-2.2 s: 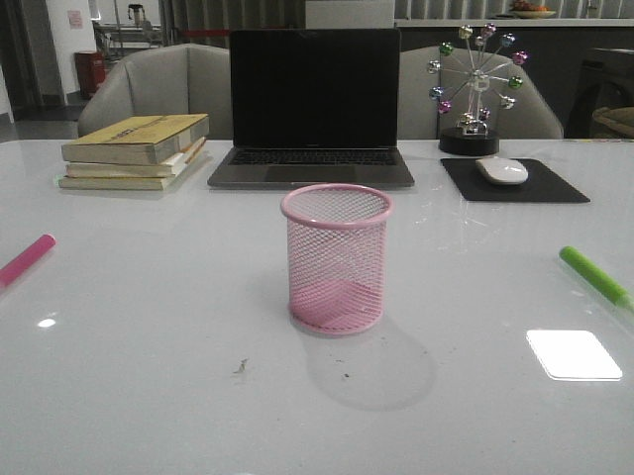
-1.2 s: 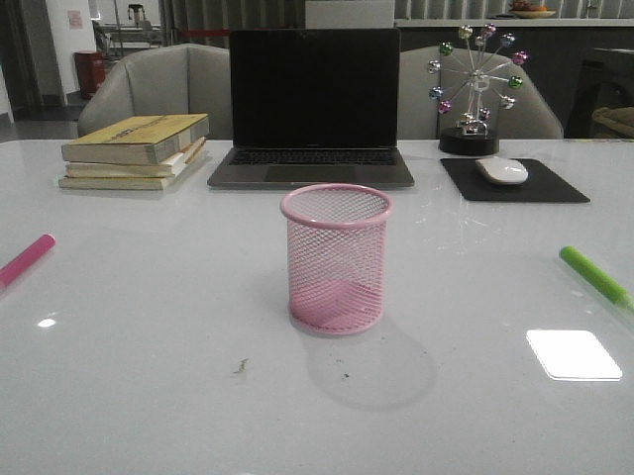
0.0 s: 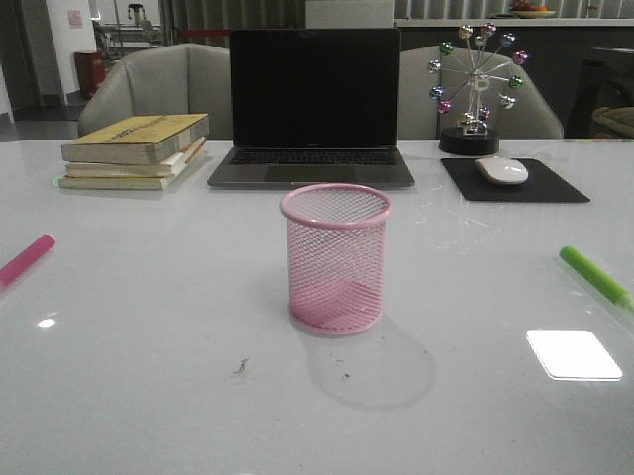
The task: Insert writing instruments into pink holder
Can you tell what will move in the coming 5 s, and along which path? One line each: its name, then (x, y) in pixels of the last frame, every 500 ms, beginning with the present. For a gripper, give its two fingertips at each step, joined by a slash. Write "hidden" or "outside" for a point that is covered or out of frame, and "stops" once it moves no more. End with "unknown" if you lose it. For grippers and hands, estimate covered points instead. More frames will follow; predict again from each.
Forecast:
green marker pen: (600, 280) (600, 280) (600, 280) (600, 280) (601, 279) (609, 275) (561, 221) (416, 79) (338, 147) (327, 232) (328, 237)
robot's right gripper: outside outside outside (619, 233)/outside (567, 263)/(622, 264) (573, 274)/(603, 275) (563, 214)/(595, 214) outside (310, 74)/(341, 74) (303, 103)/(348, 103) outside

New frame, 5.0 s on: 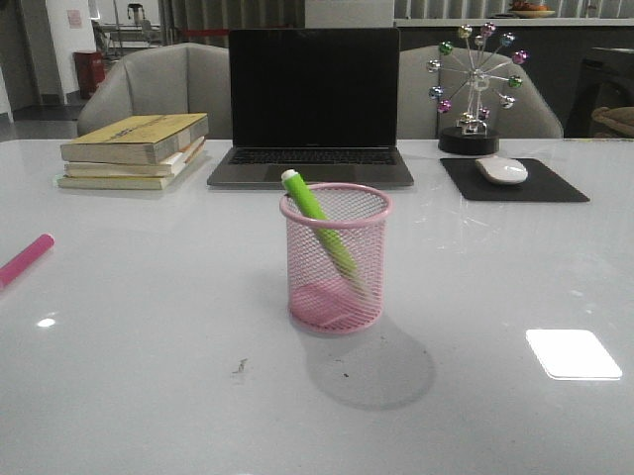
pink marker pen: (21, 264) (21, 264) (21, 264) (21, 264) (21, 264) (20, 265) (18, 266) (85, 172) (159, 68) (242, 89) (327, 131)
robot's left gripper: outside outside outside outside outside/(35, 227) (12, 253)/(62, 252) (25, 258)/(54, 257) (33, 165)/(53, 165) outside outside (389, 109)/(413, 110)

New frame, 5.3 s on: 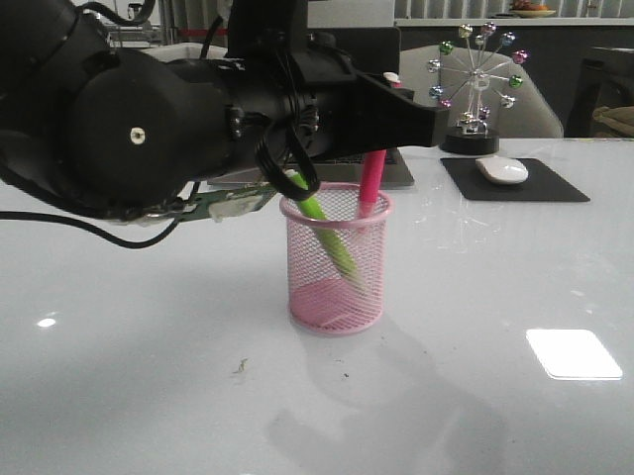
pink marker pen: (375, 155) (336, 236) stops
robot's left gripper: (387, 109)/(415, 111) (381, 96)/(420, 99) outside outside outside outside outside outside outside outside outside

